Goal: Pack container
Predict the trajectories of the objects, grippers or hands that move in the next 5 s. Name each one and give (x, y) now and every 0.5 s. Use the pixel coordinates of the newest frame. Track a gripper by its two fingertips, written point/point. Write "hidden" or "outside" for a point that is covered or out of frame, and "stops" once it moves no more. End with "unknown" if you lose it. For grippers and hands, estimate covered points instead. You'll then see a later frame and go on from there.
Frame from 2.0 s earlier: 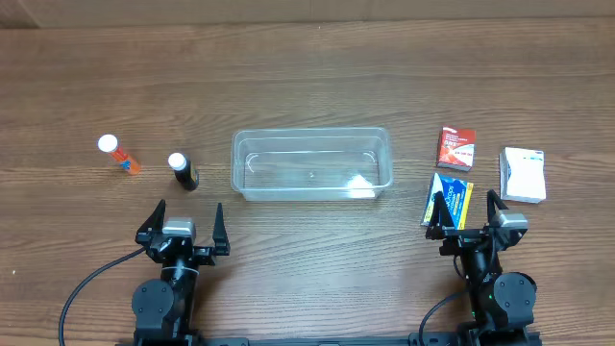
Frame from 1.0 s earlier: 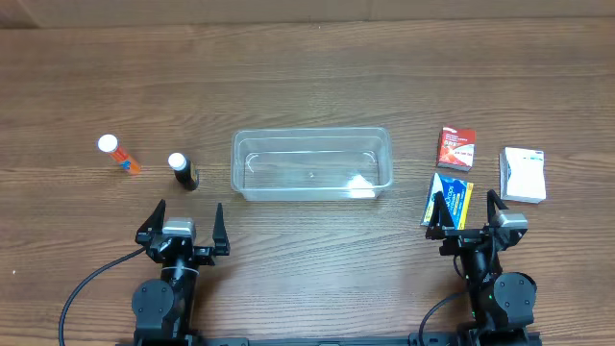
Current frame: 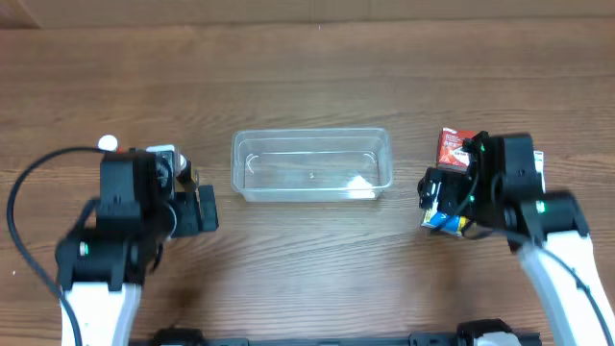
dark bottle with white cap: (184, 171) (184, 171) (184, 171) (206, 161) (256, 159) (248, 160) (243, 160) stops
orange tube with white cap: (119, 154) hidden hidden hidden (119, 154) (119, 154) (119, 154) (119, 154) (120, 154) (141, 153) (212, 157)
left gripper: (159, 204)/(211, 204) (164, 189)/(203, 189) (169, 175)/(195, 175) (193, 157)/(212, 158) (246, 157)/(266, 159) (237, 158)/(261, 159) (201, 155)/(239, 152) (93, 147)/(127, 130) (102, 154)/(126, 139) (129, 157)/(147, 147) (199, 160)/(222, 158)
right gripper: (424, 188)/(469, 196) (429, 182)/(473, 190) (434, 176)/(477, 185) stops

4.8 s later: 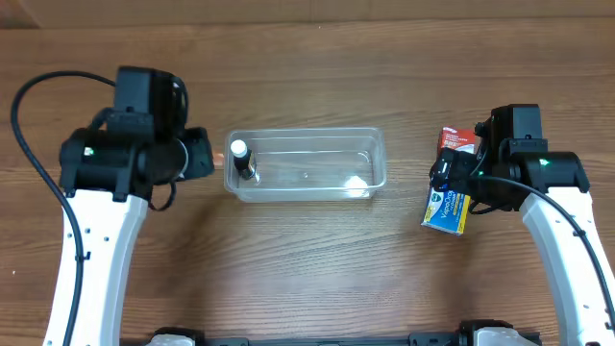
orange tube with white cap: (200, 149) (231, 170) (243, 179) (244, 181) (245, 182) (245, 182) (245, 182) (245, 182) (245, 182) (247, 182) (252, 184)
blue and yellow VapoDrops box: (448, 205) (448, 205) (448, 205) (448, 205) (448, 205) (448, 205) (445, 204) (426, 191) (363, 152) (352, 164) (353, 170)
left gripper: (186, 154)/(209, 151) (219, 169)/(241, 168) (230, 175)/(252, 175) (211, 139)/(247, 139) (165, 131)/(207, 126) (140, 137)/(183, 129) stops
right gripper: (434, 172)/(478, 182) (434, 172)/(478, 182) (434, 172)/(478, 182) (435, 173)/(478, 183) (438, 172)/(481, 183) (433, 184)/(479, 196) (427, 194)/(471, 205) (409, 186)/(448, 193) (345, 154)/(383, 150) (333, 165)/(372, 161) (347, 166)/(392, 165)

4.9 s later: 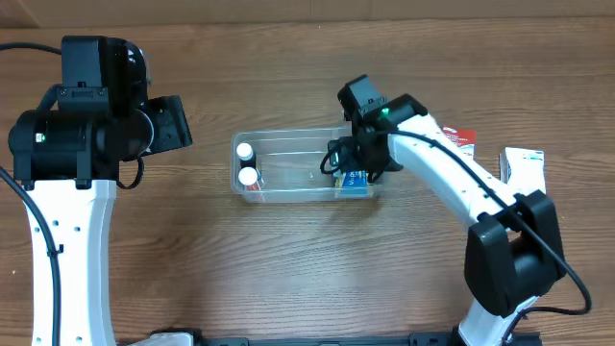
white box: (523, 175) (523, 175) (523, 175) (523, 176) (523, 178) (466, 155) (381, 121) (316, 156) (316, 169) stops
right gripper: (331, 168)/(376, 166) (414, 156)/(458, 161) (497, 143)/(540, 156) (509, 154)/(551, 166) (503, 170)/(544, 180) (447, 152)/(487, 157) (363, 126)/(403, 122) (297, 156)/(337, 153) (293, 165)/(338, 164) (366, 108)/(412, 113) (420, 109)/(465, 117)

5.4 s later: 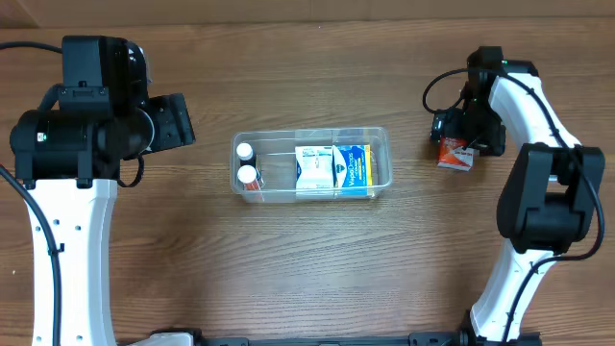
red and white box: (456, 149) (456, 150) (459, 147) (362, 129) (345, 163) (353, 168) stops
left gripper: (147, 134)/(190, 127) (147, 134)/(190, 127) (147, 134)/(190, 127) (147, 134)/(190, 128) (148, 135)/(191, 128) (149, 136)/(192, 129) (155, 137)/(199, 132) (166, 154)/(213, 153) (162, 194)/(213, 193) (160, 238)/(218, 237) (160, 242)/(218, 241)
right gripper: (434, 137)/(480, 145) (437, 144)/(473, 151) (443, 141)/(477, 148) (346, 132)/(379, 126) (328, 162)/(364, 160) (334, 158)/(373, 156) (363, 128)/(406, 130) (428, 116)/(471, 126) (443, 172)/(489, 183) (457, 230)/(509, 247) (449, 220)/(504, 230)

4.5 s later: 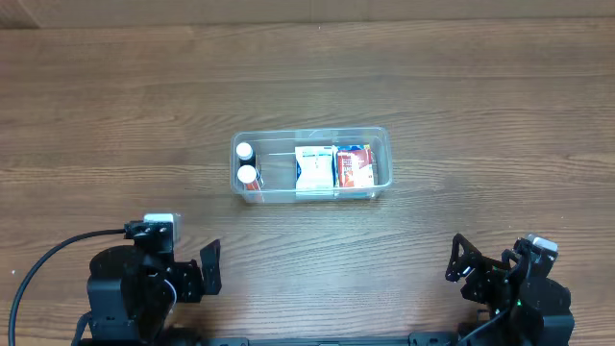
left gripper: (160, 241)/(218, 240) (160, 242)/(218, 241) (160, 243)/(219, 242) (160, 243)/(219, 243) (161, 245)/(220, 246) (165, 247)/(223, 248) (164, 206)/(222, 208) (168, 199)/(224, 203) stops
right gripper: (457, 234)/(510, 251) (448, 219)/(503, 228) (440, 205)/(496, 206) (432, 194)/(490, 187) stops

